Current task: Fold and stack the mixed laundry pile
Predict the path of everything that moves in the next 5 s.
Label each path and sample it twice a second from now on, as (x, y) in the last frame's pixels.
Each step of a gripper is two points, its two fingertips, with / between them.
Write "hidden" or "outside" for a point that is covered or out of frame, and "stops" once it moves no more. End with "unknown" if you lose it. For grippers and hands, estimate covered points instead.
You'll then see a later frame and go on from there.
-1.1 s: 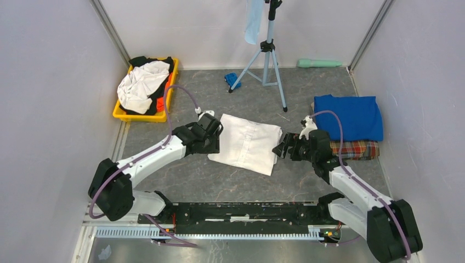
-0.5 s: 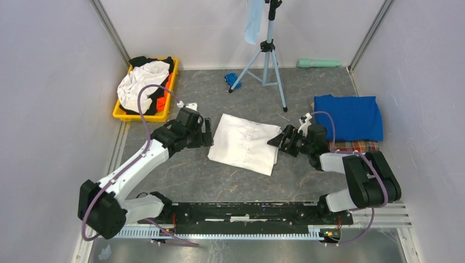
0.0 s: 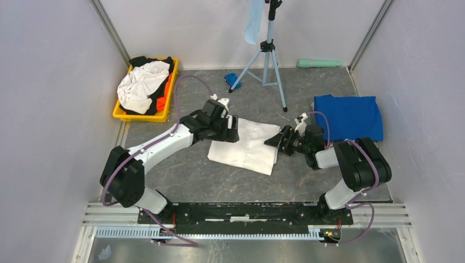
folded white garment: (246, 144) (246, 144) (245, 142) (260, 131) (290, 121) (315, 107) (325, 103) (341, 114) (346, 118) (352, 119) (354, 120)
robot's left gripper: (222, 137)/(239, 139) (231, 145)/(246, 151) (216, 146)/(232, 152) (196, 151)/(214, 158) stops
robot's right gripper: (265, 142)/(272, 147) (262, 144)/(267, 147) (262, 147)/(262, 147) (275, 128)/(275, 128) (309, 108)/(309, 108) (327, 92)/(327, 92) (339, 89)/(339, 89) (358, 102)/(358, 102) (363, 107)/(363, 107) (359, 113)/(376, 107) (369, 94)/(391, 94)

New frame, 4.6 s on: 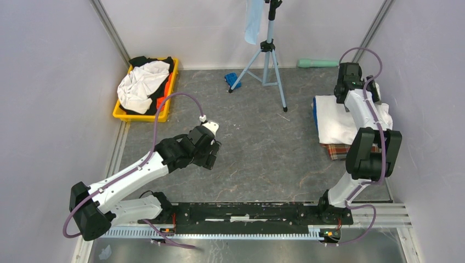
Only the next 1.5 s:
robot's left gripper: (197, 154)/(213, 161) (196, 153)/(212, 160) (194, 152)/(211, 159) (189, 148)/(209, 155)
robot's right gripper: (362, 109)/(381, 103) (358, 102)/(379, 104) (305, 110)/(320, 109) (283, 132)/(300, 125)

